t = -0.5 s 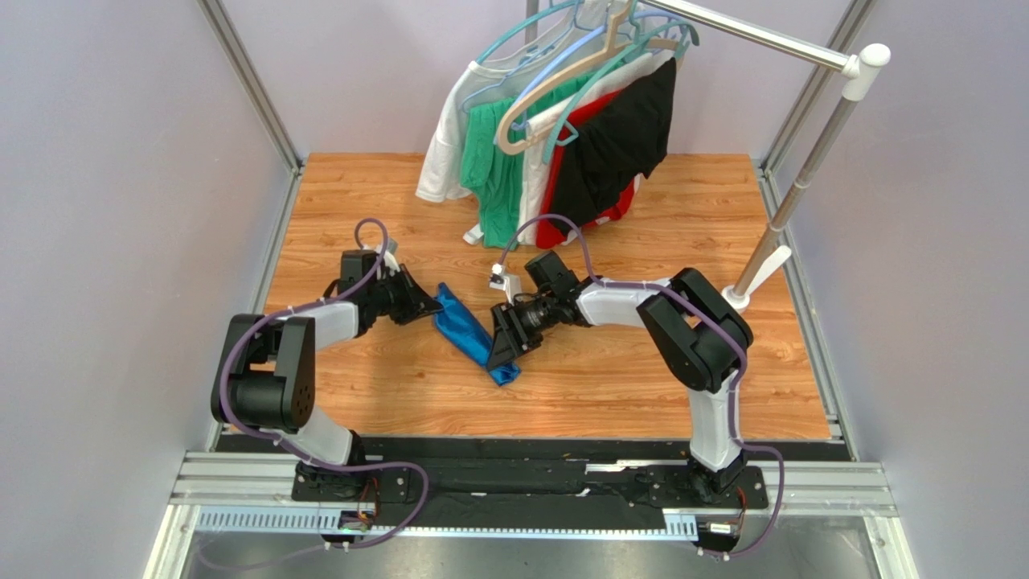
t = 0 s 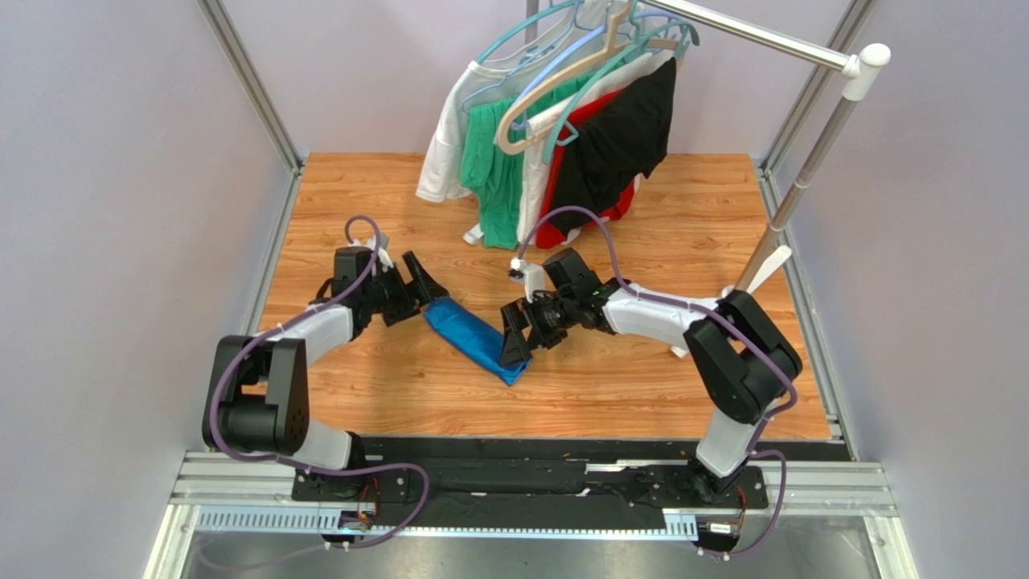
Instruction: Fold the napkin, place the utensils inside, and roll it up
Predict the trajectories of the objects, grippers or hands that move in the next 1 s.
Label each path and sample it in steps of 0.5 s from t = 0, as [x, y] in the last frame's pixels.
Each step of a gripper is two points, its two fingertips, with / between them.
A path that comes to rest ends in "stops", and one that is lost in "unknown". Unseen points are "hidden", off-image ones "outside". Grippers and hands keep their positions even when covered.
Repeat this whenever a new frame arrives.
robot's left gripper: [420, 309]/[446, 293] [384, 286]/[413, 269] [349, 264]/[384, 254]
robot's right gripper: [500, 362]/[526, 347] [550, 333]/[585, 324] [626, 286]/[670, 288]

